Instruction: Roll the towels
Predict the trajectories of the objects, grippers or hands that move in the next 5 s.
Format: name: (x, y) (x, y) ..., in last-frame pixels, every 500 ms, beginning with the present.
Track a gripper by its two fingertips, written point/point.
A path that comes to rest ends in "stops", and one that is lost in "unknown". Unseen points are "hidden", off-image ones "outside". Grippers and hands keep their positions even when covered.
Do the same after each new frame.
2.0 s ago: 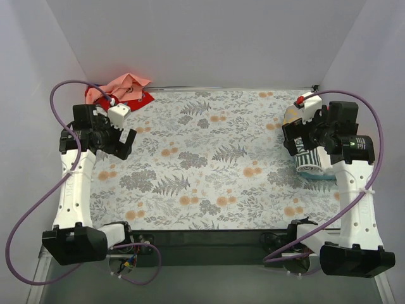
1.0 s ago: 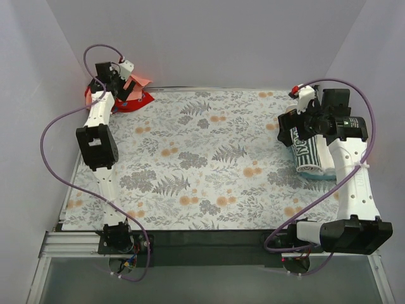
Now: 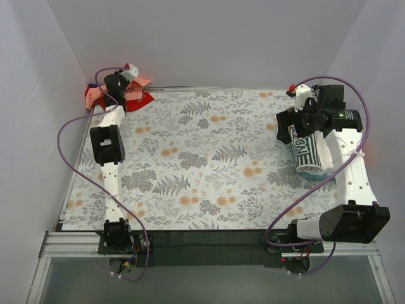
pink panda towel: (120, 89) (118, 73) (146, 105) (184, 144) (190, 154) (189, 154) (189, 154) (189, 154) (192, 155) (194, 151) (195, 145)
robot's left gripper: (115, 75)/(116, 76) (99, 42)/(101, 43) outside (171, 110)/(172, 112) (178, 128)/(183, 131) (135, 126)/(150, 126) (138, 151)/(152, 148) (141, 160)/(154, 156) (164, 173)/(175, 170) (179, 181)/(187, 179) (183, 171)/(186, 171)
robot's right gripper: (278, 136)/(299, 126) (281, 127)/(303, 116) (276, 122)/(297, 108) (263, 138)/(277, 124) (234, 152)/(240, 143) (203, 162)/(208, 154) (189, 170)/(194, 163) (187, 168)/(190, 165) (193, 156)/(194, 155) (202, 148)/(202, 147) (208, 145)/(209, 144)

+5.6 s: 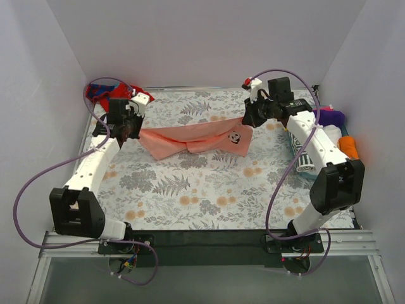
pink panda towel: (196, 139) (206, 144) (235, 164) (235, 164) (234, 164) (228, 167) (209, 178) (203, 175) (201, 166) stops
robot's left gripper: (136, 129)/(138, 129) (109, 112)/(111, 113) (147, 141)/(154, 151) (199, 174)/(196, 189) (213, 180)/(210, 186) (191, 168)/(191, 170) (153, 158)/(154, 160) (145, 156)/(147, 157) (142, 133)/(151, 141) (146, 157)/(151, 164) (150, 192)/(152, 199)
robot's right gripper: (242, 122)/(243, 121) (254, 125)/(255, 124) (250, 149)/(251, 148) (253, 148)/(254, 147) (258, 147)/(259, 146) (261, 147)/(262, 146) (269, 154)/(269, 153) (255, 149)/(256, 149) (246, 131)/(257, 124) (249, 160)/(253, 157) (254, 182)/(256, 180)

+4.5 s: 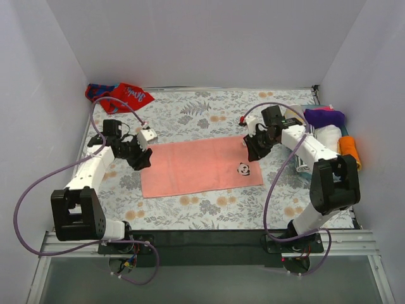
robot's left gripper: (146, 157)/(151, 164) (150, 192)/(152, 199) (144, 192)/(146, 197) (142, 194)/(143, 199) (145, 186)/(147, 192) (138, 193)/(139, 197) (139, 182)/(142, 189) (142, 143)/(147, 151) (139, 139)/(146, 145) (138, 140)/(144, 146) (137, 142)/(144, 148)
robot's right gripper: (249, 160)/(253, 157) (254, 182)/(256, 180) (255, 182)/(256, 181) (252, 184)/(252, 183) (251, 187)/(252, 186) (250, 190)/(251, 188) (241, 194)/(246, 187) (240, 141)/(246, 136) (246, 146)/(251, 143) stops

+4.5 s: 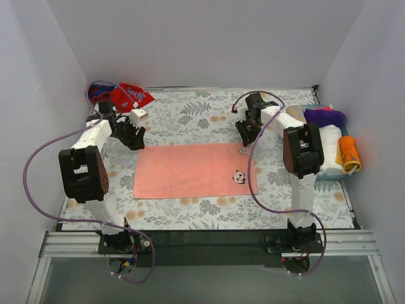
robot's left gripper: (138, 140)/(144, 147) (137, 142)/(144, 148) (137, 146)/(144, 151) (138, 142)/(143, 146) (140, 146)/(143, 148) (144, 145)/(145, 146) (138, 139)/(140, 140) (138, 150)/(139, 152) (136, 165)/(137, 166) (138, 179)/(139, 180) (139, 185)/(140, 187)
robot's right gripper: (245, 145)/(250, 143) (245, 144)/(250, 142) (245, 144)/(246, 144) (245, 144)/(246, 144) (245, 144)/(246, 144) (245, 141)/(245, 141) (246, 133)/(247, 132) (251, 143)/(252, 142) (255, 153)/(256, 153) (255, 175)/(256, 174) (255, 179)/(255, 179)

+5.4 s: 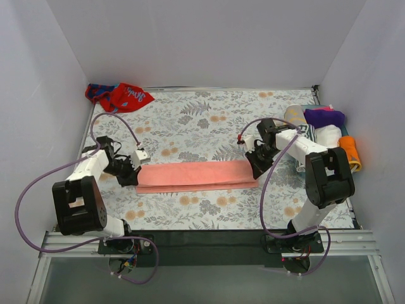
pink panda towel: (197, 176) (197, 176) (196, 175) (195, 168) (195, 168) (195, 167) (196, 166) (192, 167) stops
robot's left gripper: (137, 183)/(138, 184) (137, 167)/(140, 174) (141, 173)/(142, 175) (138, 168)/(141, 171) (133, 152)/(142, 159) (133, 152)/(142, 159) (132, 151)/(144, 161) (132, 150)/(144, 160) (133, 151)/(144, 161) (133, 151)/(147, 164) (156, 169)/(160, 177)
robot's right gripper: (255, 178)/(256, 177) (248, 162)/(253, 157) (247, 167)/(248, 166) (243, 149)/(249, 144) (248, 161)/(255, 158) (249, 165)/(250, 164) (255, 150)/(256, 149) (232, 154)/(232, 154) (218, 160)/(218, 160) (212, 163)/(214, 162) (214, 154)/(218, 151)

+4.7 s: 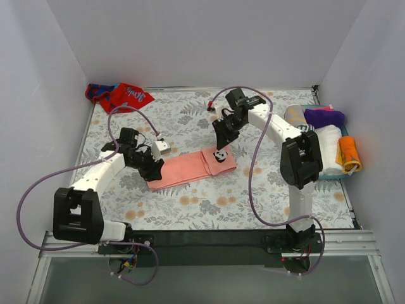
robot's left gripper: (159, 172)/(162, 178) (161, 180)/(163, 183) (161, 145)/(166, 154) (160, 163)/(164, 168) (166, 152)/(170, 155) (170, 136)/(176, 143) (165, 146)/(172, 161) (180, 172)/(181, 192) (195, 187)/(191, 204) (201, 202)/(197, 215) (197, 205)/(196, 207)
robot's right gripper: (217, 150)/(220, 148) (225, 162)/(227, 161) (209, 178)/(212, 175) (220, 170)/(225, 166) (218, 189)/(220, 188) (216, 183)/(220, 181) (207, 173)/(211, 170) (207, 178)/(208, 177) (209, 177)/(210, 176) (212, 181)/(212, 180) (219, 168)/(228, 162)

